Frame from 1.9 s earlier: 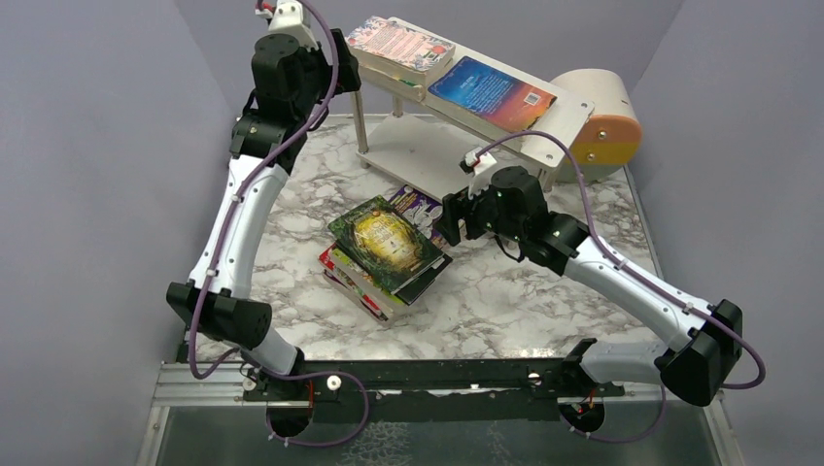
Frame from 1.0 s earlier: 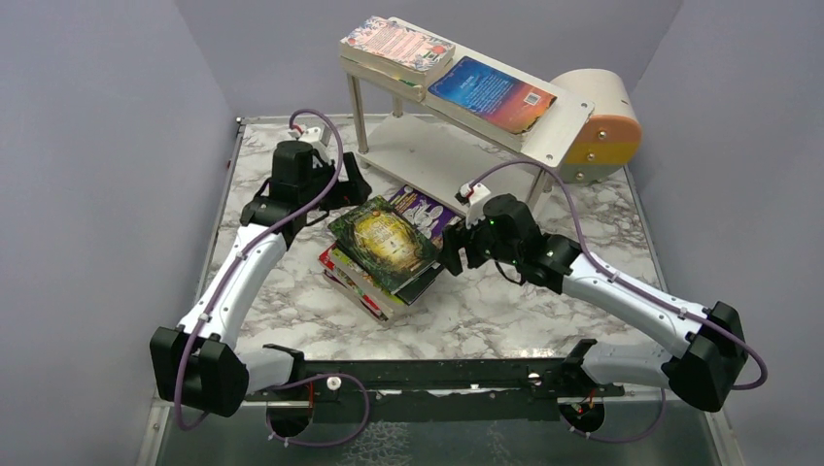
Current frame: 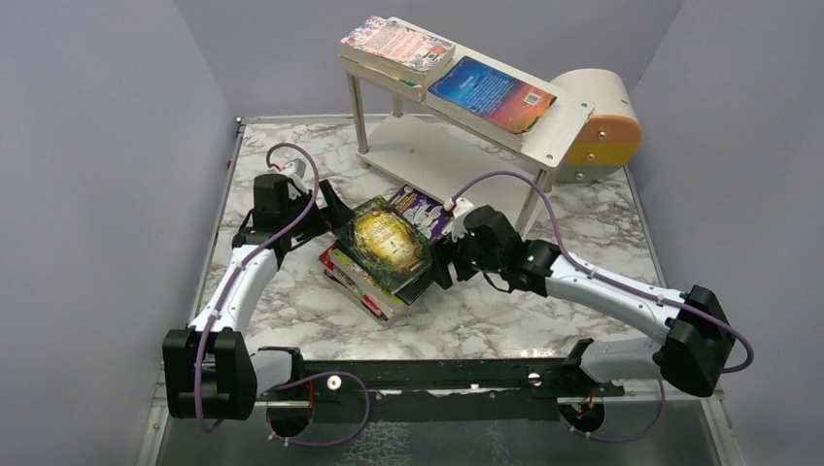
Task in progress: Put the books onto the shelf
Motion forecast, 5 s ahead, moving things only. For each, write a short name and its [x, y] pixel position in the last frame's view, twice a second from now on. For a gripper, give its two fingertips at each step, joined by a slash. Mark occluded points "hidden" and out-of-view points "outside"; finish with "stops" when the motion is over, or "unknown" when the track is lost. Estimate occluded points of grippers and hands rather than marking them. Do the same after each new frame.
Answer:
green and gold book: [385, 243] [385, 242] [385, 241] [385, 239] [388, 237] [384, 215] [383, 183] [400, 166] [414, 161] stops
robot's left gripper: [326, 223]/[354, 213] [332, 226]/[357, 216] [339, 226]/[358, 217] [341, 218]/[355, 211] [348, 212]/[351, 210] [341, 183]/[342, 182] [337, 159]/[337, 158] [356, 146]/[356, 144] [374, 145]/[374, 143] stops
robot's right gripper: [429, 275]/[451, 259] [425, 273]/[448, 257] [423, 271]/[445, 255] [421, 269]/[443, 253] [420, 270]/[442, 254] [421, 266]/[444, 250] [428, 258]/[452, 242] [431, 258]/[455, 242] [437, 256]/[462, 241] stops

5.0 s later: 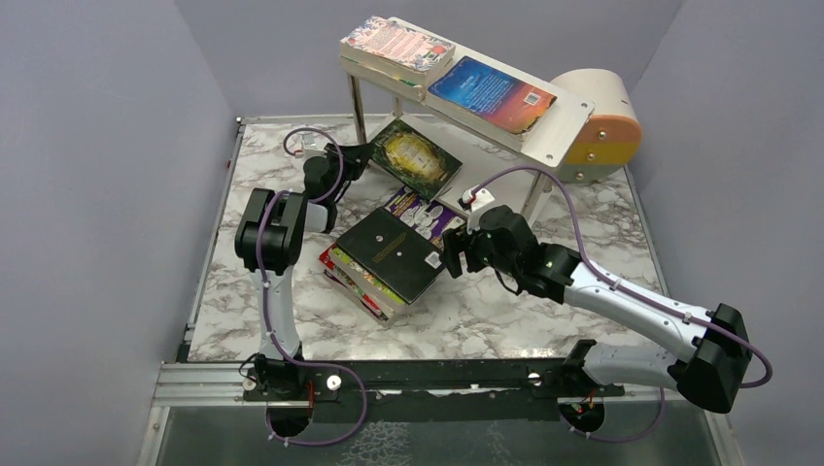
robot's left gripper: [370, 145]/[370, 144] [365, 149]/[366, 143] [363, 160]/[365, 150] [366, 161]/[367, 151] [366, 174]/[368, 164] [366, 167]/[366, 164] [368, 162]/[368, 159] [377, 150]/[378, 147] stops

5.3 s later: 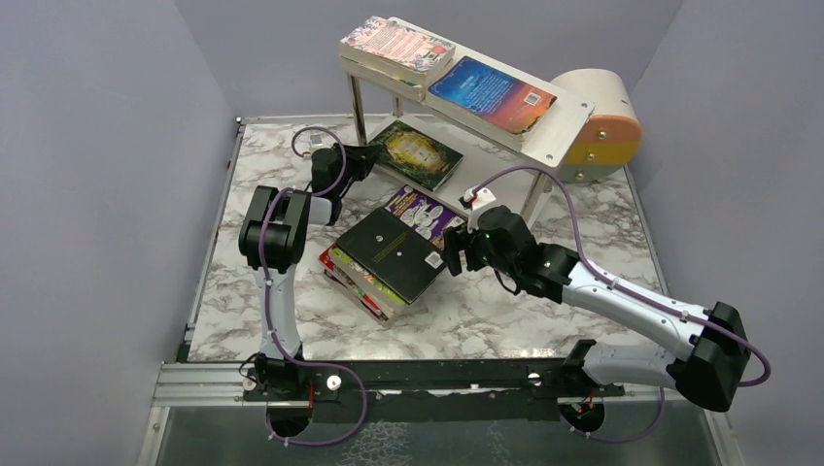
robot's left gripper: [378, 149]/[378, 147] [377, 152]/[378, 145] [374, 153]/[375, 145] [369, 158]/[370, 149] [362, 164]/[363, 155] [343, 176]/[346, 167] [335, 171]/[340, 163] [346, 190]/[354, 179] [355, 200]/[363, 189] [356, 208]/[365, 198] [362, 214]/[370, 205]
robot's right gripper: [442, 254]/[469, 241] [442, 254]/[469, 240] [443, 255]/[469, 241] [443, 255]/[469, 242] [443, 255]/[469, 242] [445, 261]/[471, 248] [452, 278]/[478, 265] [448, 282]/[473, 269] [442, 277]/[468, 264] [439, 273]/[464, 260] [435, 270]/[460, 256]

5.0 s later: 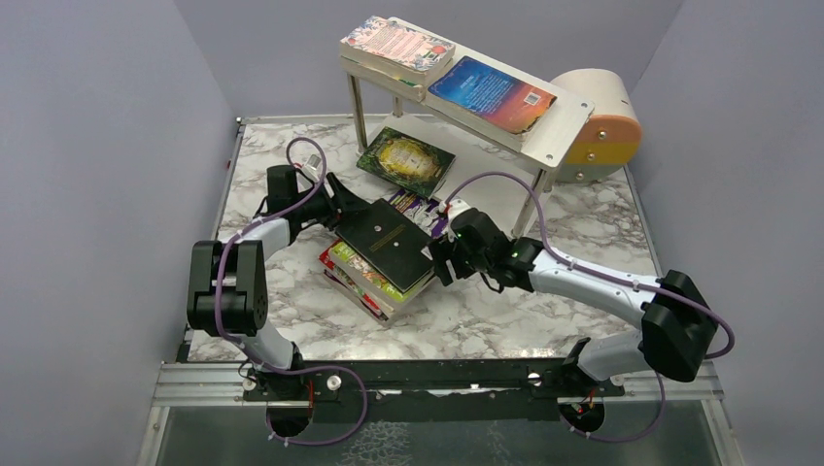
robot's left gripper: [362, 214]/[370, 205] [367, 211]/[371, 208] [368, 203]/[370, 200] [364, 195]/[366, 193] [366, 211]/[367, 208] [365, 219]/[366, 216] [356, 223]/[357, 221] stops
robot's right gripper: [436, 270]/[460, 256] [434, 268]/[458, 253] [435, 266]/[459, 251] [442, 254]/[469, 240] [411, 220]/[438, 204] [363, 188]/[388, 171] [350, 197]/[374, 182] [355, 201]/[379, 188] [353, 199]/[377, 188] [353, 196]/[376, 187] [356, 191]/[381, 183]

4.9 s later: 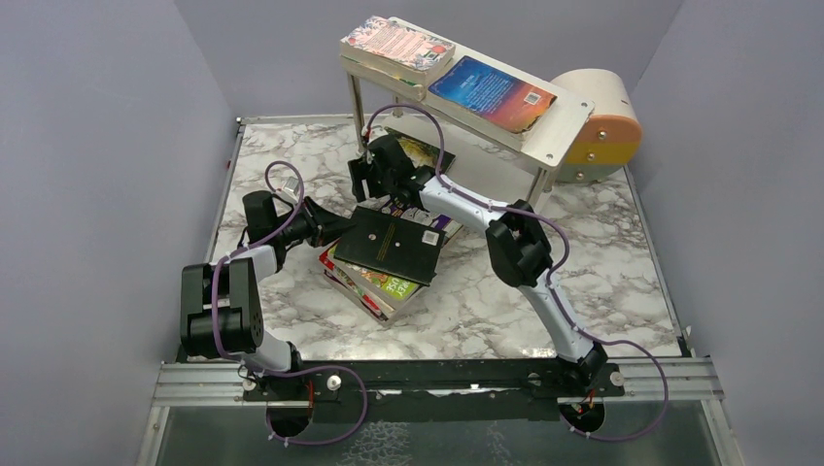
black hardcover book: [390, 246] [390, 246] [390, 246] [390, 246] [389, 246] [389, 246] [388, 246] [383, 243] [375, 237] [368, 234] [363, 234]
robot's left gripper: [353, 225]/[354, 222] [352, 225]/[353, 222] [352, 225]/[353, 222] [352, 225]/[353, 222] [352, 226]/[353, 223] [351, 226]/[352, 223] [351, 226]/[352, 224] [343, 224]/[344, 221] [335, 221]/[336, 218] [328, 222]/[329, 219] [321, 224]/[322, 220]
robot's right gripper: [355, 191]/[379, 183] [358, 189]/[383, 181] [360, 188]/[384, 181] [361, 189]/[385, 181] [365, 185]/[388, 178] [354, 182]/[377, 175] [338, 187]/[360, 178] [329, 211]/[350, 197] [365, 225]/[388, 209] [378, 232]/[403, 216] [368, 240]/[390, 224]

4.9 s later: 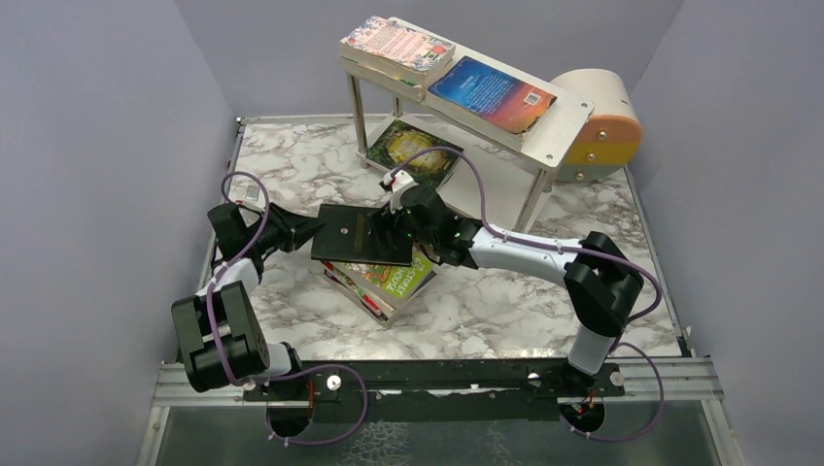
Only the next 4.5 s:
black hardcover book: [363, 234] [363, 234] [363, 234] [363, 233] [351, 200] [364, 170] [408, 162] [412, 157] stops
robot's left gripper: [321, 223]/[322, 220] [322, 228]/[324, 219] [326, 234]/[328, 225] [333, 234]/[333, 231] [320, 198]/[320, 195] [332, 164]/[332, 161] [373, 153]/[374, 150] [378, 152]/[378, 148] [388, 152]/[388, 149] [385, 159]/[385, 150]
robot's right gripper: [369, 240]/[392, 224] [365, 240]/[387, 224] [361, 240]/[383, 224] [358, 239]/[379, 223] [377, 236]/[401, 218] [408, 216]/[436, 198] [438, 213]/[468, 196] [443, 220]/[474, 205] stops

